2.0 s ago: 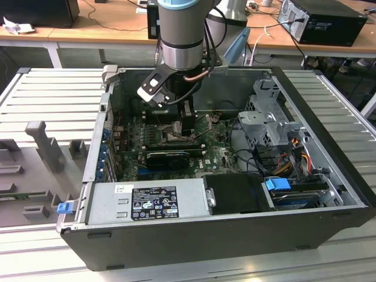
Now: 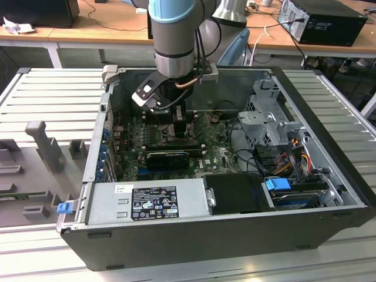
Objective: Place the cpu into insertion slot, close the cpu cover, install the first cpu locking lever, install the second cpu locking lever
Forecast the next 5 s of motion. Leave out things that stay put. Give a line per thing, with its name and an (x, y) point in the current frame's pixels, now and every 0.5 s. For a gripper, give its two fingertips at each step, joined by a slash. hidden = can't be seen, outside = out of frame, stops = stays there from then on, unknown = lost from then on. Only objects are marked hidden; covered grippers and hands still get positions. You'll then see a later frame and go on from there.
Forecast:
gripper: (179, 138)/(178, 126) (179, 139)/(177, 127) (179, 140)/(177, 128) (178, 141)/(177, 129) (178, 141)/(177, 129) (178, 141)/(177, 129) (178, 141)/(177, 128) (178, 140)/(177, 127) (178, 135)/(177, 129) (178, 131)/(178, 131) (177, 130)/(177, 129)

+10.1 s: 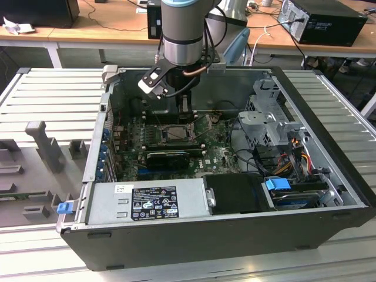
gripper: (183, 124)/(183, 124) (183, 124)/(183, 124) (183, 124)/(183, 123) (183, 122)/(183, 122) (183, 120)/(183, 120) (183, 118)/(183, 118) (185, 118)/(185, 118) (190, 118)/(190, 117) (194, 117)/(194, 117) (197, 117)/(197, 117) (204, 117)/(204, 117)

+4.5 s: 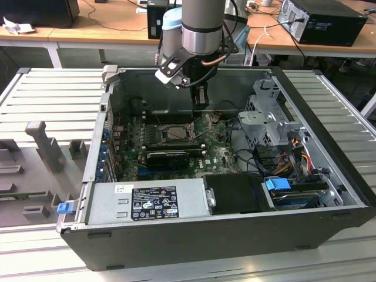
gripper: (197, 117)/(197, 117) (204, 117)/(204, 117) (210, 117)/(209, 117) (214, 118)/(214, 118) (217, 118)/(217, 118) (218, 121)/(218, 121) (216, 123)/(216, 123) (215, 123)/(215, 123) stops

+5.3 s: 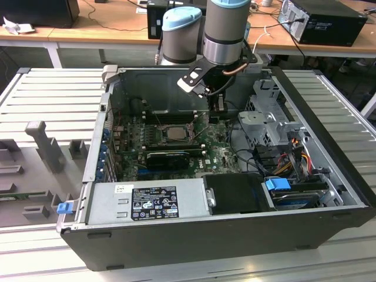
gripper: (212, 123)/(212, 123) (212, 123)/(212, 123) (212, 123)/(212, 123) (210, 123)/(210, 123) (208, 123)/(208, 123) (208, 123)/(208, 123) (207, 123)/(207, 123) (205, 123)/(205, 123) stops

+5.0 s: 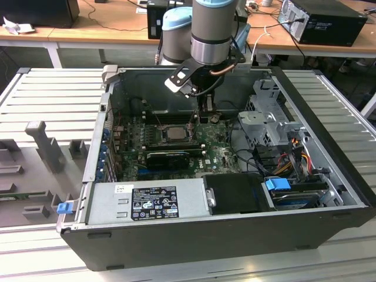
metal cpu cover: (194, 123) (193, 123) (193, 123) (192, 123) (191, 122) (187, 126) (181, 130) (177, 133) stops
gripper: (203, 123)/(203, 123) (202, 123)/(202, 123) (201, 123)/(201, 123) (199, 123)/(199, 123) (198, 123)/(198, 123) (196, 123)/(196, 123) (194, 123)/(194, 123) (193, 123)/(193, 123) (191, 124)/(191, 123) (188, 124)/(188, 124) (184, 125)/(184, 125)

